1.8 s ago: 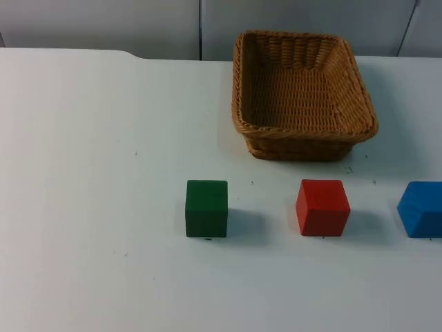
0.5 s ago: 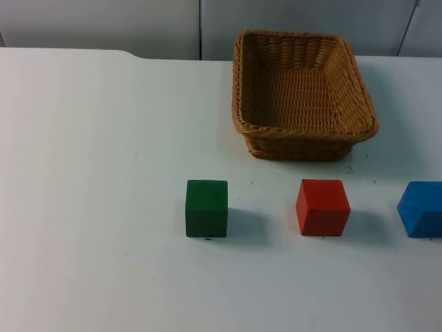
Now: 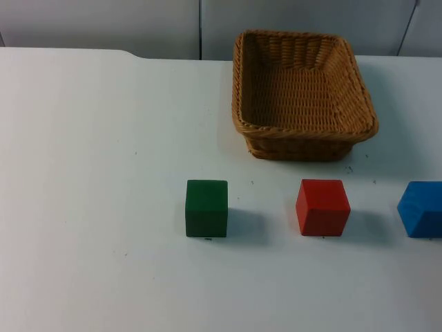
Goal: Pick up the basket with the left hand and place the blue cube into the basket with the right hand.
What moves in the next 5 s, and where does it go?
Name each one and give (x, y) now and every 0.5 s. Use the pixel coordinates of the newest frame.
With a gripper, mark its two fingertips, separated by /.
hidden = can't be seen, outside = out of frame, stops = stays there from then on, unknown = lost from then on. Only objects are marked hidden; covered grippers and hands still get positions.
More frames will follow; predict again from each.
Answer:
brown wicker basket: (303, 95) (303, 95) (303, 95) (303, 95) (303, 95) (303, 95) (309, 101) (315, 97) (302, 68) (299, 39) (305, 42)
robot's left gripper: outside outside (89, 15)/outside (179, 52)/(224, 36) (219, 92)/(262, 80) (228, 103)/(270, 93) (253, 101)/(266, 100) (255, 89)/(261, 86) (242, 49)/(249, 45) (240, 18)/(247, 13) (247, 28)/(254, 22)

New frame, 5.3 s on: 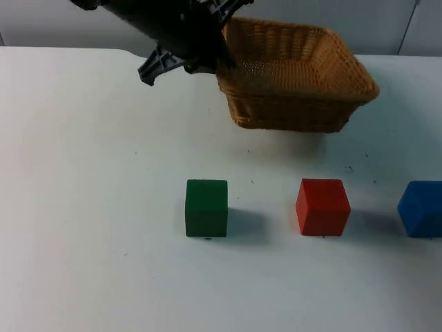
brown wicker basket: (294, 75) (227, 95) (159, 115) (129, 123) (129, 128) (131, 129) (133, 130) stops
blue cube: (427, 209) (427, 209) (427, 209) (427, 209) (427, 209) (427, 209) (428, 181) (432, 113) (436, 44) (387, 14) (260, 43)
robot's left gripper: (228, 65)/(235, 60) (144, 56)/(153, 50) (45, 105)/(54, 99) (37, 120)/(47, 114) (37, 127)/(47, 120) (38, 128)/(49, 121) (43, 130)/(53, 124) stops
robot's right gripper: outside outside outside outside (435, 217)/outside (403, 226)/outside (382, 236)/outside (395, 232)/(430, 233) (420, 134)/outside outside (143, 8)/(185, 8)

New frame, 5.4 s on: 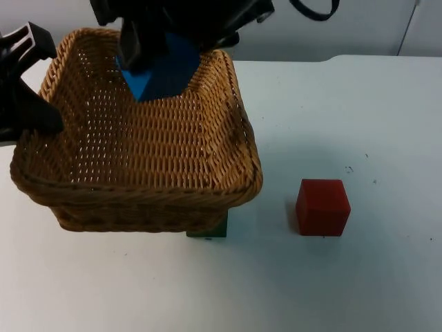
brown wicker basket: (136, 131) (136, 131) (136, 132) (136, 134) (120, 128) (101, 121) (81, 114) (76, 130) (74, 148) (77, 156) (77, 158)
blue cube: (159, 66) (159, 117) (158, 116) (158, 121) (141, 116) (120, 108) (99, 100) (104, 117) (113, 136) stops
robot's left gripper: (46, 131)/(56, 124) (46, 131)/(56, 124) (46, 131)/(56, 124) (46, 131)/(56, 124) (46, 129)/(56, 122) (41, 126)/(51, 118) outside/(2, 106) outside outside outside outside/(8, 170)
robot's right gripper: (120, 97)/(159, 89) (122, 144)/(157, 135) (120, 145)/(155, 135) (113, 146)/(161, 133) (113, 94)/(170, 79) outside (239, 15)/outside (294, 1)/outside outside outside outside

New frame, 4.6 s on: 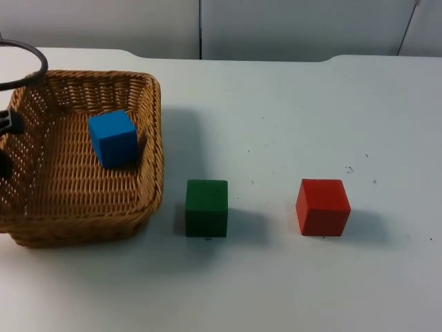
robot's left gripper: outside outside/(18, 161) outside/(1, 72) outside outside outside outside outside outside outside outside
robot's right gripper: outside outside outside outside (377, 29)/outside outside outside outside outside outside outside

